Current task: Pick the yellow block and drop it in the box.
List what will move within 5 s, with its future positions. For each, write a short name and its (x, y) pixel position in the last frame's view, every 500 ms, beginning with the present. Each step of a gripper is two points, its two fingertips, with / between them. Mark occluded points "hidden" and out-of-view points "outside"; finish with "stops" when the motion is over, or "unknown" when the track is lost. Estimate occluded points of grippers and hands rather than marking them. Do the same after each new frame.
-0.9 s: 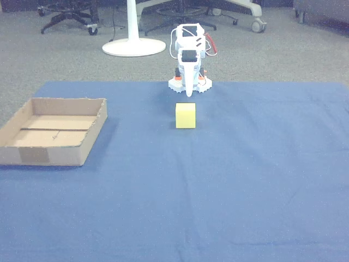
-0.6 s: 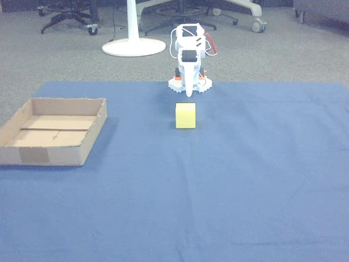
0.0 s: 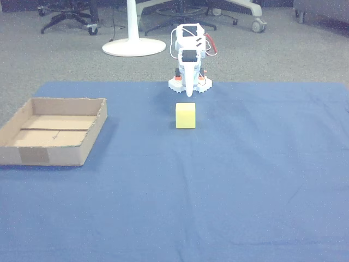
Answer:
yellow block: (185, 115) (185, 115) (185, 115) (186, 111) (158, 72) (86, 72) (54, 115) (52, 127) stops
white robot gripper: (189, 96)/(189, 94) (178, 71)/(179, 70) (189, 108)/(185, 102) (188, 113)/(186, 103) (154, 76)/(161, 73) (76, 71)/(93, 77) (51, 103)/(67, 109) (88, 65)/(93, 66) (171, 87)/(172, 85) (189, 97)/(189, 94) (188, 97)/(189, 94)

